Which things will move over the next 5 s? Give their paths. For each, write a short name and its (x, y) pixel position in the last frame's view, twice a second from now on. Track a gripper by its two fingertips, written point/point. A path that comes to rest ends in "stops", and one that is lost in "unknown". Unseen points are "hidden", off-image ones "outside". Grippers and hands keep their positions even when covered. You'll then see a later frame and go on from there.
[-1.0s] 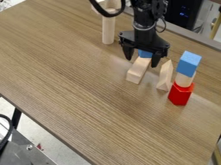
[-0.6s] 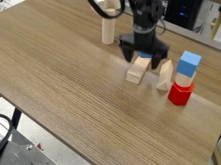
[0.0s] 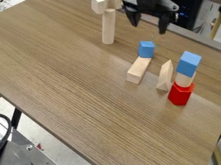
wooden arch block: (107, 4) (107, 4) (107, 4) (107, 4) (107, 4) (107, 4) (107, 4) (107, 4) (113, 0) (121, 11) (129, 46)
black robot gripper: (135, 26)/(162, 34) outside outside outside outside outside outside (102, 2)/(112, 6) outside (113, 12)/(129, 11) (104, 19)/(108, 9)

